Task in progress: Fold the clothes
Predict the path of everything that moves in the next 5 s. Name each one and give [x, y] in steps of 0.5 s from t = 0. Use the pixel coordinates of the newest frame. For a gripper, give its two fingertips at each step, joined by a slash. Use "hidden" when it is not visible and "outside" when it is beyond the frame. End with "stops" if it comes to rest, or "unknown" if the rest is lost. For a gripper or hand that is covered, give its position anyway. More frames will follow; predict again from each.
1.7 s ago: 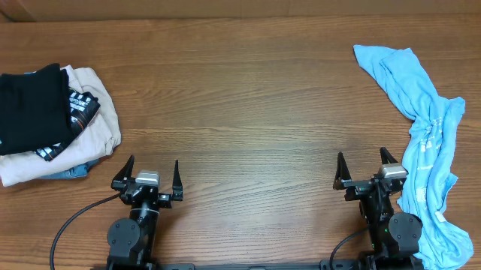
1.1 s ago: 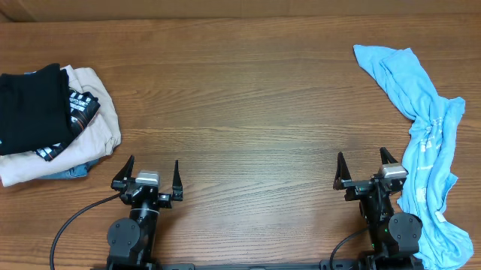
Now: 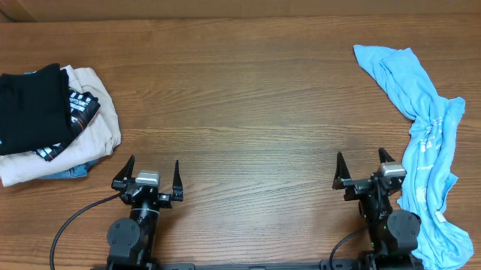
light blue t-shirt: [426, 146] [426, 146] [426, 146] [426, 146] [426, 146] [426, 146] [379, 132] [314, 114] [310, 114] [310, 114] [310, 109]
robot's left gripper: [135, 157]/[176, 161] [132, 159]/[173, 162] [126, 140]/[171, 145] [133, 139]/[177, 146] [133, 140]/[177, 147] [133, 140]/[177, 147] [133, 137]/[177, 144] [132, 136]/[177, 144] [148, 131]/[188, 138] [202, 136]/[233, 140] [212, 119]/[236, 120]
robot's right gripper: [339, 155]/[379, 151] [350, 146]/[389, 150] [358, 121]/[398, 130] [402, 157]/[428, 187] [388, 170]/[413, 198] [402, 185]/[406, 189] [375, 164]/[375, 164] [289, 95]/[307, 98] [363, 117]/[385, 128] [368, 120]/[389, 132] [368, 121]/[389, 133]

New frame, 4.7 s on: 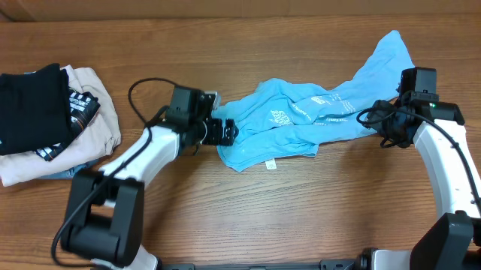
light blue t-shirt: [310, 114] [310, 105] [310, 96] [310, 87] [305, 89] [300, 91] [295, 93] [294, 96] [293, 100] stops
robot's left gripper: [208, 130]/[237, 132] [217, 119]/[228, 119] [193, 39]/[197, 39] [163, 68]/[196, 61] [207, 100]/[240, 99] [203, 99]/[237, 98] [199, 100]/[233, 99] [205, 102]/[238, 100] [255, 121]/[289, 127] [308, 132]/[335, 144] [313, 122]/[337, 134]
robot's right gripper: [368, 121]/[389, 133] [368, 121]/[389, 133] [368, 121]/[389, 133] [368, 121]/[389, 133] [354, 119]/[376, 124] [348, 141]/[348, 141] [320, 104]/[320, 104] [370, 103]/[373, 103] [382, 105]/[397, 109] [388, 105]/[402, 110] [411, 108]/[424, 116]

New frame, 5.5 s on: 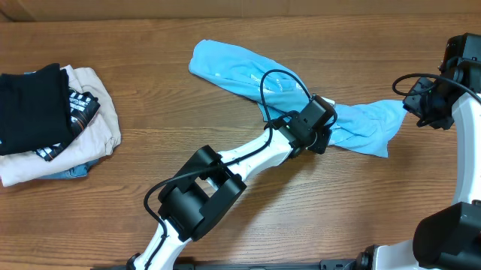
light blue t-shirt: [293, 100] [289, 110] [257, 100] [241, 96] [249, 102] [250, 102] [249, 102] [248, 101] [232, 98] [215, 96] [213, 95]
robot's left gripper: [316, 132]/[322, 134] [286, 141]/[286, 141] [218, 99]/[219, 99] [238, 54]/[244, 56] [245, 91]/[259, 94] [272, 115]/[286, 114] [279, 112]/[280, 112] [280, 85]/[280, 85] [136, 25]/[136, 25] [124, 36]/[124, 36] [122, 36]/[122, 36]
robot's right gripper: [409, 108]/[422, 116] [409, 108]/[422, 116] [375, 116]/[388, 122] [367, 112]/[380, 117] [367, 112]/[380, 117] [368, 112]/[382, 117] [369, 112]/[382, 117] [369, 113]/[382, 118] [337, 109]/[350, 111] [258, 138]/[272, 133] [256, 136]/[256, 136]

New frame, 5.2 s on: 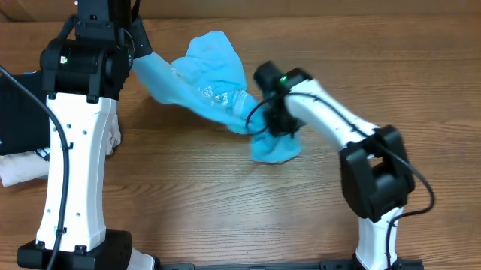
light blue t-shirt: [216, 96] [252, 73] [229, 84] [228, 84] [229, 91] [243, 89] [247, 85] [238, 86] [235, 86] [236, 85] [243, 98]
robot's left gripper: [118, 36]/[118, 36] [110, 39]/[110, 39] [111, 40]/[111, 40] [111, 42]/[111, 42] [113, 42]/[113, 42] [114, 43]/[114, 43] stops
robot's right gripper: [288, 129]/[288, 129] [362, 77]/[380, 80] [319, 105]/[334, 105] [299, 116]/[320, 112] [309, 120]/[310, 120] [348, 50]/[356, 49] [325, 110]/[344, 110] [292, 123]/[309, 120] [256, 130]/[273, 118] [264, 119]/[264, 118] [300, 111]/[300, 111]

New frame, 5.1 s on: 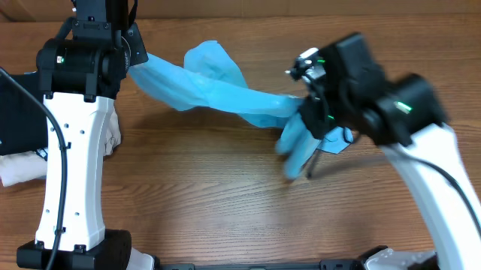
light blue t-shirt: [244, 101] [246, 109] [237, 105] [227, 109] [225, 110] [224, 110] [224, 110] [248, 109] stops
robot's left gripper: [115, 46]/[115, 46] [115, 46]/[115, 46] [115, 47]/[116, 46] [115, 48]/[116, 48] [114, 48]/[117, 48] [117, 49]/[120, 48] [117, 51]/[120, 50] [122, 61]/[127, 60] [150, 81]/[158, 79] [198, 103]/[213, 106] [204, 111]/[217, 121]
robot's right gripper: [311, 109]/[311, 109] [308, 114]/[308, 114] [328, 101]/[348, 93] [291, 120]/[307, 112] [279, 138]/[290, 128] [279, 134]/[288, 126] [285, 131]/[286, 131] [371, 83]/[371, 83] [384, 89]/[384, 89] [378, 90]/[378, 90] [378, 90]/[378, 90]

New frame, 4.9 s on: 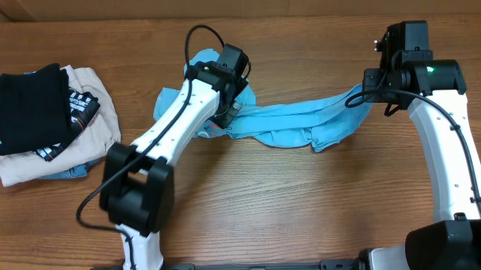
light blue t-shirt: [250, 109] [250, 109] [250, 109] [259, 104] [269, 98] [280, 93] [275, 81] [266, 67] [259, 52] [262, 43] [274, 79]
robot's left gripper: [207, 109]/[221, 119] [201, 112]/[213, 122] [201, 115]/[212, 124] [207, 119]/[207, 120] [207, 105]/[207, 105] [161, 56]/[161, 56] [46, 88]/[46, 88] [136, 6]/[136, 6] outside [170, 78]/[170, 78] [212, 152]/[213, 152]
robot's right gripper: [378, 90]/[378, 90] [378, 90]/[378, 90] [378, 90]/[378, 90] [378, 90]/[378, 90] [376, 90]/[377, 90] [406, 71]/[407, 71] outside [418, 13]/[418, 13] outside [426, 66]/[426, 66] [430, 126]/[430, 126]

